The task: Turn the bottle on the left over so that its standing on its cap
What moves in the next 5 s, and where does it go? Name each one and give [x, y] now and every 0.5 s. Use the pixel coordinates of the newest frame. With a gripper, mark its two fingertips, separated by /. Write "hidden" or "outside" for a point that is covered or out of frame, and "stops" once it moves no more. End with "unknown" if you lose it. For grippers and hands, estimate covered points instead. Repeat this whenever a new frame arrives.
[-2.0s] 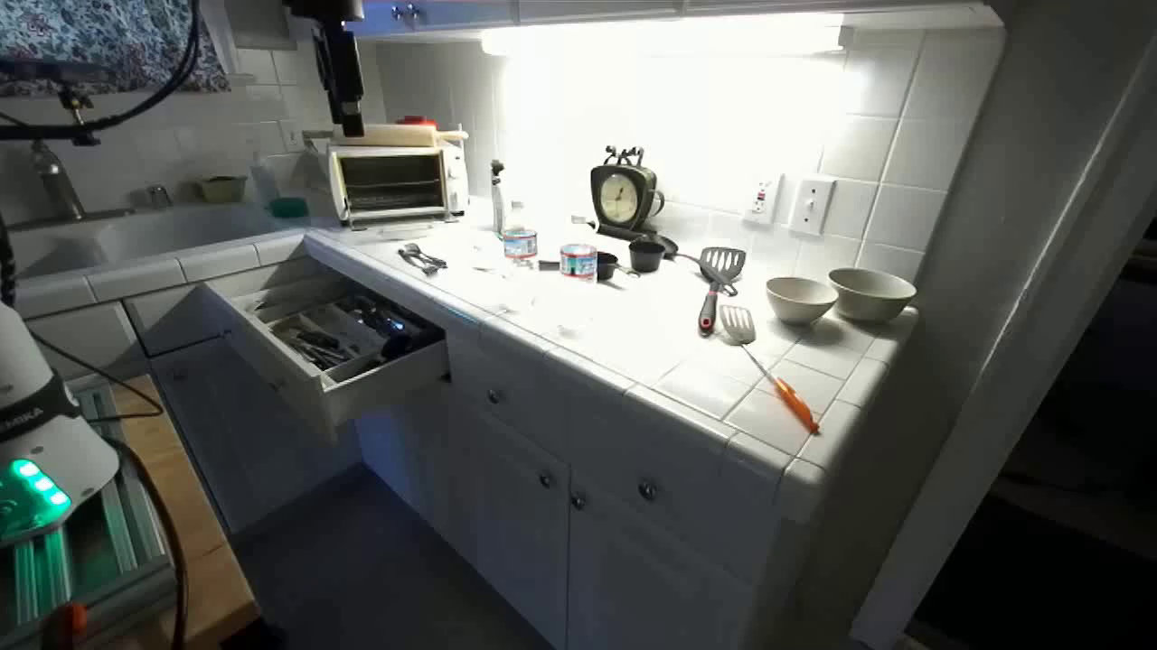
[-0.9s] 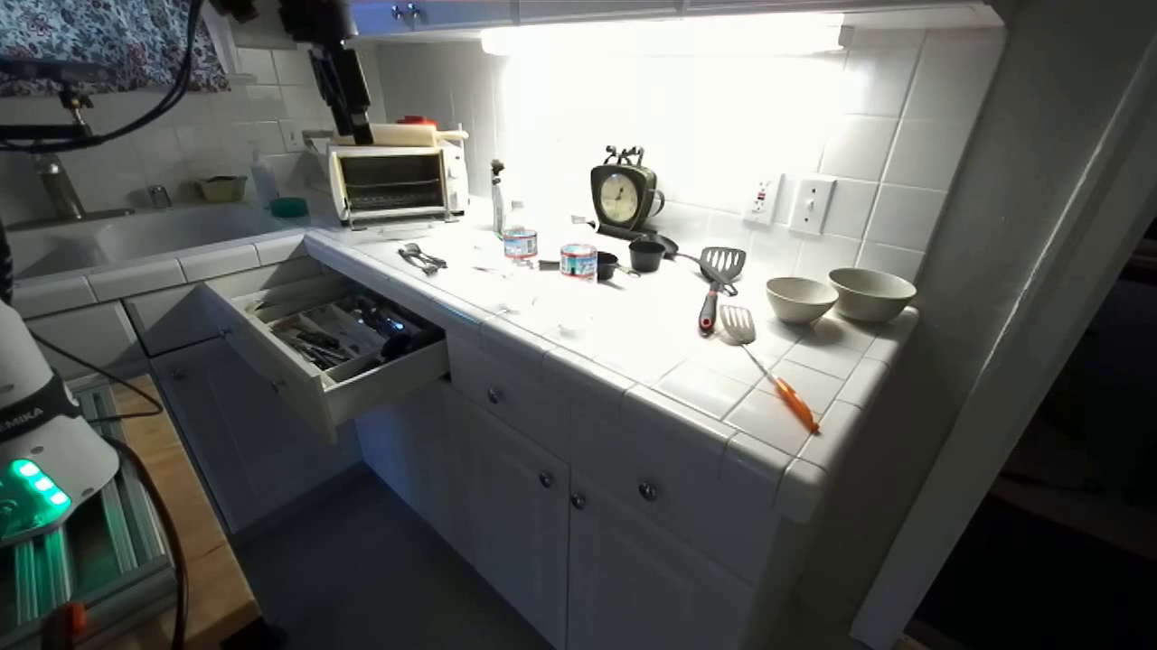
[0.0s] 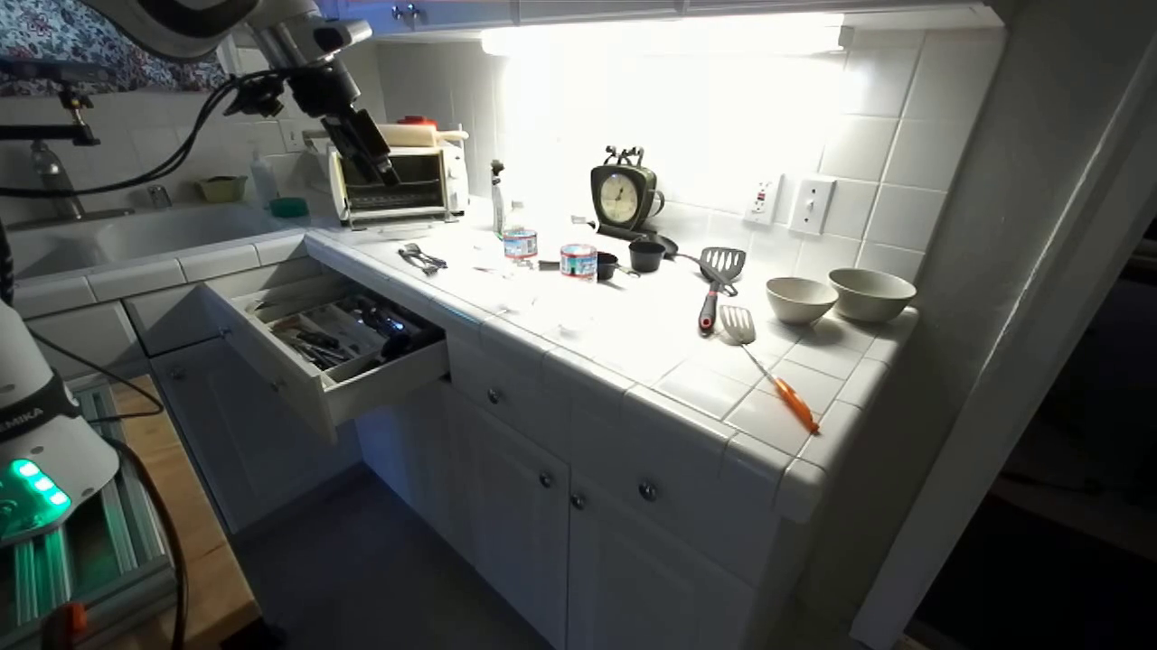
gripper: [394, 186]/[375, 182] [395, 187]/[376, 183] [417, 218]/[398, 210] [449, 230]/[429, 221] [469, 224]/[453, 216] [467, 230]/[453, 222] [471, 225]/[454, 222] [484, 234]/[466, 234] [500, 250]/[485, 249] [514, 258]/[498, 256] [523, 259]/[507, 257]

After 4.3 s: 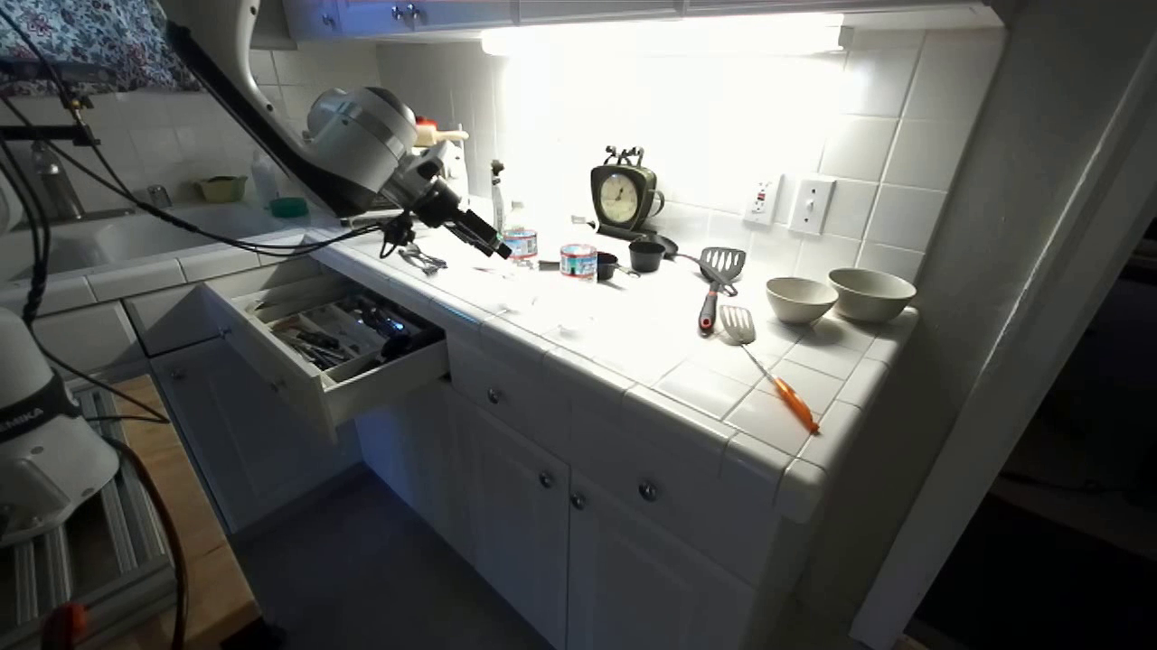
clear plastic water bottle: [521, 251] [522, 250] [523, 250] [524, 249] [516, 251] [509, 252] [504, 253] [499, 253] [493, 252] [496, 249] [500, 244]
gripper: [508, 256]/[492, 254] [520, 258]/[504, 256] [527, 261]/[511, 259] [528, 265]/[519, 264] [519, 268]/[511, 265] [507, 269]/[498, 266] [508, 268]/[499, 266] [506, 269]/[496, 265] [485, 266]/[473, 262] [491, 262]/[478, 260] [509, 246]/[494, 251]

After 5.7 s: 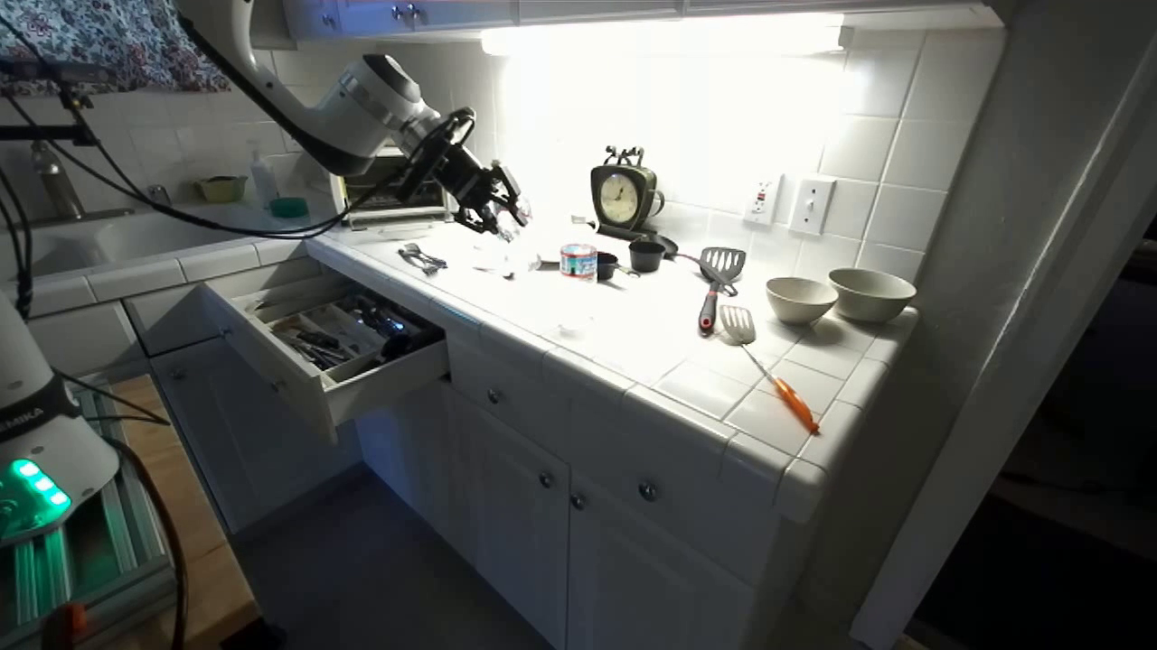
clear plastic water bottle: [510, 231] [515, 222] [519, 211] [520, 196] [520, 181] [519, 169] [516, 158] [513, 156] [515, 172] [515, 192] [517, 208]
gripper: [525, 225]/[513, 239] [528, 226]/[517, 240] [537, 195]/[530, 214] [534, 176]/[531, 198] [536, 167]/[536, 189] [532, 156]/[535, 179] [528, 144]/[535, 165] [522, 141]/[531, 161] [524, 158]/[531, 176] [525, 181]/[530, 198] [526, 198]/[530, 214]

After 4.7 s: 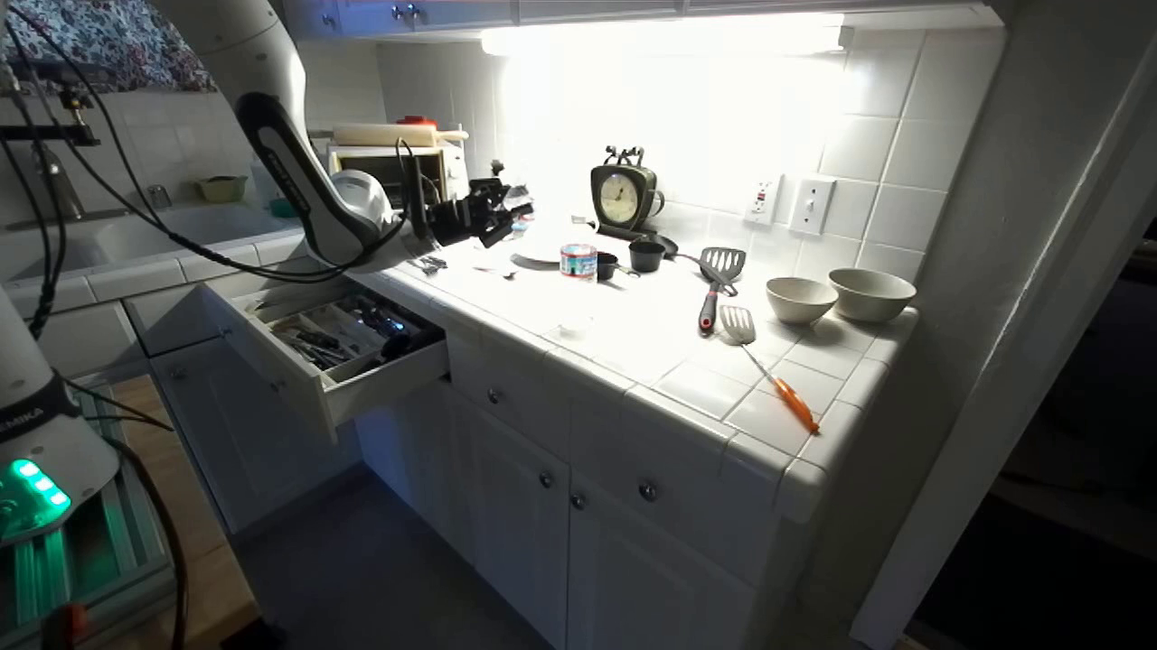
clear plastic water bottle: [517, 200] [517, 214] [517, 224] [516, 228] [514, 231] [508, 232] [500, 231] [494, 232] stops
gripper: [526, 190]/[530, 207] [526, 206]/[529, 222] [525, 217]/[528, 233] [525, 218]/[528, 233] [521, 215]/[524, 229] [514, 218]/[518, 230] [500, 214]/[506, 225] [490, 213]/[497, 221] stops

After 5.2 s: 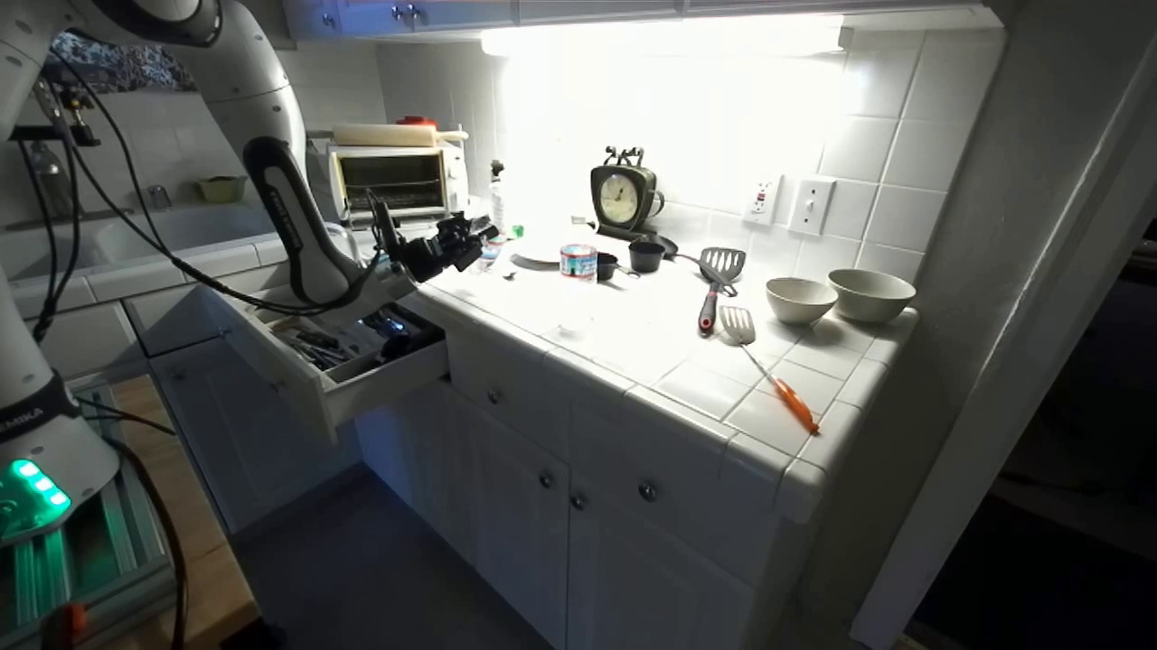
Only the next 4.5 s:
gripper: [488, 218]/[495, 229] [493, 217]/[499, 228] [485, 222]/[492, 233] [478, 223]/[485, 231] [477, 224]/[484, 231] [474, 226]/[481, 233] [468, 226]/[475, 233] stops

